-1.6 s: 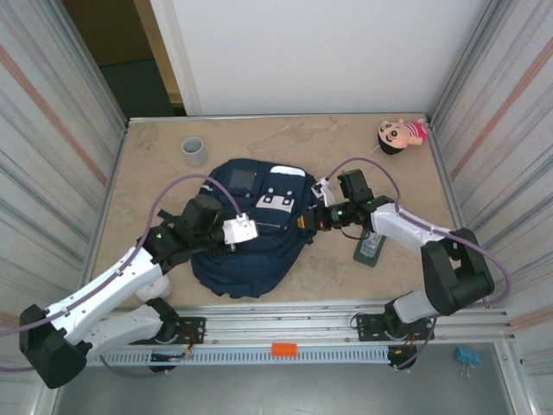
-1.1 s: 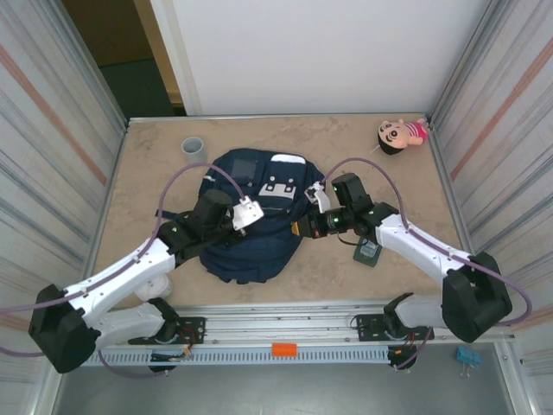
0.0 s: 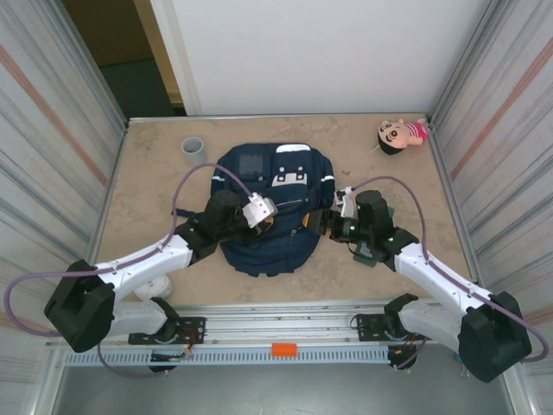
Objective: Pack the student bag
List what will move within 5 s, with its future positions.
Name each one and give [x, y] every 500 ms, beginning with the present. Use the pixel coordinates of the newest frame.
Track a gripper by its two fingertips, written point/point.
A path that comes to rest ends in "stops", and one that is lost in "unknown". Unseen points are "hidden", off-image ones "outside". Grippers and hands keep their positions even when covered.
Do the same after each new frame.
navy blue backpack: [272, 207] [267, 208] [263, 209] [260, 209] [260, 209] [262, 209] [267, 208] [270, 207] stops
robot's left gripper: [272, 217]/[273, 217] [269, 222]/[269, 222] [252, 214]/[263, 223] [255, 243]/[268, 248] [264, 244]/[271, 246] [257, 244]/[257, 244] [246, 242]/[246, 242] [259, 240]/[259, 240] [242, 239]/[243, 239] [251, 237]/[251, 237] [241, 230]/[241, 230]
robot's right gripper: [305, 217]/[316, 222] [298, 207]/[303, 211] [284, 209]/[285, 210] [281, 209]/[282, 209] [282, 210]/[282, 210] [290, 207]/[291, 207] [297, 198]/[305, 203] [285, 214]/[289, 216] [306, 194]/[308, 196] [281, 212]/[292, 220] [284, 203]/[285, 204]

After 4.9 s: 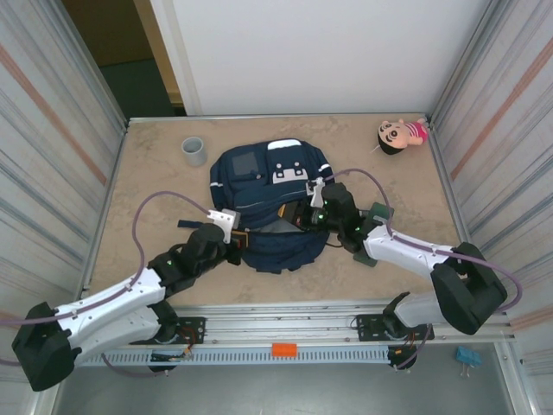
navy blue backpack: [271, 204] [273, 207] [275, 210] [277, 214] [269, 201] stops
robot's left gripper: [245, 233]/[246, 234] [234, 223]/[235, 223] [224, 208]/[225, 208] [205, 206]/[220, 204] [207, 218]/[222, 214] [223, 213]/[237, 212] [240, 218]/[253, 217] [232, 218]/[248, 217] [230, 209]/[248, 210] stops
robot's right gripper: [281, 207]/[283, 208] [297, 190]/[298, 191] [295, 185]/[296, 186] [285, 177]/[286, 177] [269, 178]/[270, 179] [274, 204]/[285, 207] [295, 196]/[303, 199] [302, 208]/[315, 212] [371, 219]/[394, 228] [369, 232]/[386, 238] [369, 235]/[383, 239]

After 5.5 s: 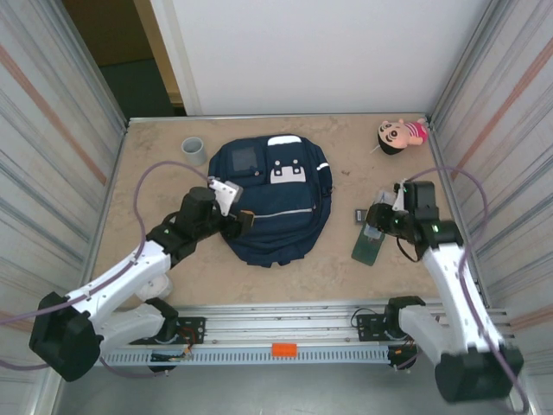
navy blue backpack: [269, 199] [269, 199] [271, 202] [273, 204] [274, 208] stops
clear plastic pen case: [378, 214] [363, 215] [345, 221] [328, 227] [296, 221] [275, 217] hidden hidden hidden hidden hidden
robot's left gripper: [233, 203]/[251, 213] [266, 212]/[275, 236] [274, 209]/[274, 210] [270, 192]/[270, 192] [274, 188]/[275, 188] [273, 189]/[274, 189] [273, 189]/[274, 189] [271, 187]/[272, 187] [270, 186]/[271, 186] stops
robot's right gripper: [374, 212]/[386, 216] [357, 213]/[366, 216] [352, 215]/[361, 217] [331, 223]/[339, 226] [285, 225]/[292, 230] [289, 214]/[302, 219] [272, 226]/[285, 229] [262, 214]/[270, 216] [245, 202]/[253, 202] [255, 231]/[262, 231] [251, 226]/[254, 227]

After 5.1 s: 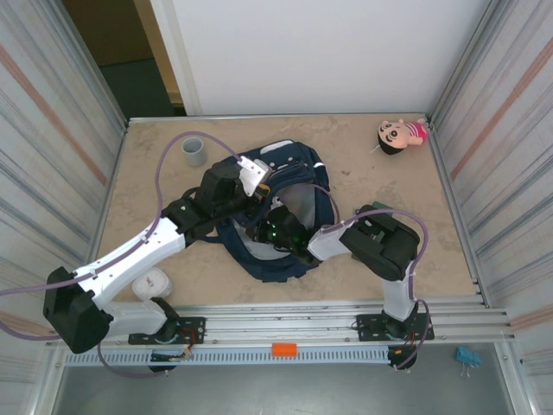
robot's right gripper: [248, 221]/[251, 222] [247, 215]/[250, 216] [282, 222]/[289, 223] [355, 198]/[370, 202] [368, 215]/[390, 222] [366, 226]/[390, 233] [365, 227]/[392, 236] [362, 228]/[389, 238] [361, 231]/[387, 240] stops

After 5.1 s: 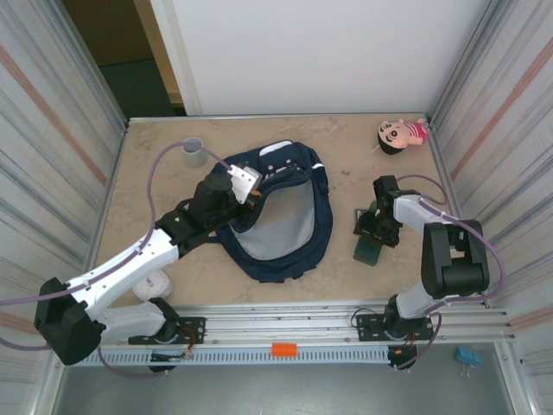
navy blue backpack: [273, 211] [272, 211] [271, 212] [270, 212] [270, 212] [270, 212] [268, 211] [266, 211] [265, 211] [262, 207] [255, 205]
dark green flat case: [374, 233] [339, 233] [304, 233] [282, 233] [279, 233] [276, 233] [269, 220] [261, 208] [259, 203] hidden [252, 193]
robot's right gripper: [363, 232]/[384, 240] [347, 212]/[367, 218] [285, 236]/[302, 236] [276, 229]/[301, 227] [271, 255]/[298, 245] [275, 255]/[295, 247] [265, 233]/[285, 226] [254, 210]/[277, 204] [265, 230]/[281, 227] [265, 221]/[275, 221] [264, 216]/[277, 214]

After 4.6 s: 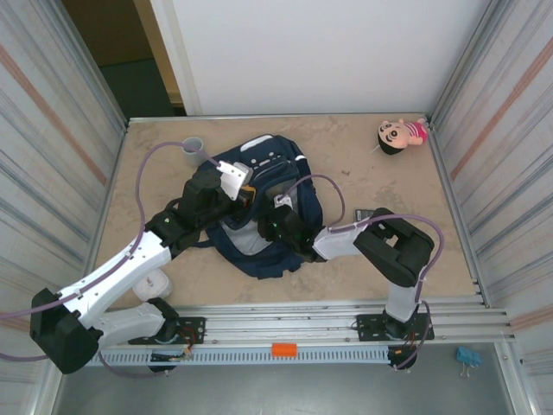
navy blue backpack: [261, 206] [253, 205] [257, 207] [261, 209] [265, 211] [270, 215] [270, 215] [270, 215] [270, 215] [273, 213] [273, 209]
robot's left gripper: [253, 188]/[254, 188] [251, 190]/[251, 190] [254, 208]/[254, 209] [272, 231]/[272, 231] [298, 241]/[300, 243] [260, 221]/[279, 231] [215, 234]/[235, 231] [212, 233]/[231, 229] [219, 215]/[236, 221] [229, 218]/[241, 232] [229, 220]/[238, 235]
robot's right gripper: [263, 217]/[272, 216] [271, 217]/[285, 215] [330, 197]/[350, 200] [322, 207]/[340, 208] [318, 204]/[336, 200] [305, 216]/[326, 199] [295, 258]/[292, 232] [290, 243]/[289, 239] [294, 222]/[294, 221] [297, 210]/[297, 209] [296, 205]/[296, 204]

